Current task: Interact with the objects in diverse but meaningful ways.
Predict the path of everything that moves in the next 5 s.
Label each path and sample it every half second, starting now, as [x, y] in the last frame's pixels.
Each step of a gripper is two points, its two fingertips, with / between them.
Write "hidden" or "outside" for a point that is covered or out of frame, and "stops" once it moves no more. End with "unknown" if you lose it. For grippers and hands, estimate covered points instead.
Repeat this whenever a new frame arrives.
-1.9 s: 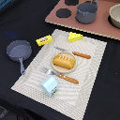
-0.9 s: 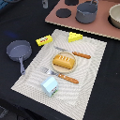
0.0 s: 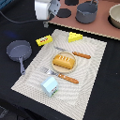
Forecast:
yellow butter box: [44, 40] [44, 40] [44, 40] [44, 40] [44, 40] [44, 40] [44, 40] [43, 40] [46, 36] [50, 29] [54, 24]
gripper: [47, 23]/[51, 14] [48, 26]/[48, 16] [49, 29]/[46, 19] [49, 31]/[45, 22] [49, 35]/[43, 26] [49, 37]/[43, 28] [48, 40]/[42, 31] [47, 41]/[42, 32] [46, 39]/[43, 36] [50, 33]/[48, 29] [57, 20]/[54, 17]

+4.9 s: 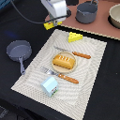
yellow butter box: [53, 24] [59, 23] [63, 23] [65, 28] [67, 33] [73, 34] [78, 36] [79, 41] [77, 43] stops
gripper: [55, 22]/[53, 19] [61, 19]/[59, 16] [66, 21]/[64, 18] [68, 27]/[66, 24] [68, 33]/[66, 29] [75, 32]/[74, 29] [80, 35]/[80, 32] [81, 41]/[81, 37] [78, 43]/[79, 39] [82, 41]/[83, 32] [80, 42]/[81, 32]

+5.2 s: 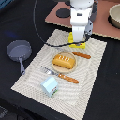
gripper: [79, 42]/[80, 32] [80, 37]/[81, 27] [77, 38]/[78, 28] [75, 38]/[76, 28] [74, 39]/[75, 29] [71, 40]/[77, 31] [70, 38]/[81, 30] [69, 37]/[82, 29] [67, 41]/[79, 32] [63, 50]/[73, 39] [60, 55]/[69, 44]

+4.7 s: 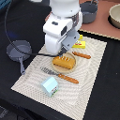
gripper: [61, 52]/[71, 42] [59, 56]/[68, 45] [59, 57]/[68, 47] [59, 59]/[68, 48] [58, 61]/[67, 51] [58, 63]/[67, 52] [58, 64]/[67, 53] [58, 64]/[66, 55] [60, 62]/[65, 56] [61, 62]/[66, 55] [61, 61]/[66, 55]

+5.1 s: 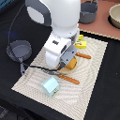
toy bread loaf: [66, 61] [62, 60] [64, 59] [69, 50] [67, 40] [59, 38] [53, 37] [48, 36] [43, 35] [42, 35] [43, 37]
gripper: [61, 61]/[66, 55] [59, 61]/[62, 53] [61, 61]/[63, 53] [70, 51]/[72, 42] [65, 41]/[67, 32] [57, 39]/[59, 31] [51, 38]/[53, 31] [45, 37]/[47, 30] [40, 36]/[41, 29] [40, 34]/[41, 29] [43, 34]/[46, 24]

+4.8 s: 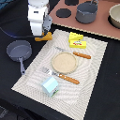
gripper: [42, 35]/[44, 26] [45, 29]/[49, 20] [50, 25]/[56, 16] [56, 27]/[66, 18] [62, 27]/[74, 19] [63, 31]/[77, 26] [62, 34]/[76, 29] [67, 35]/[80, 31] [71, 36]/[85, 34] [71, 36]/[85, 35] [70, 36]/[83, 36]

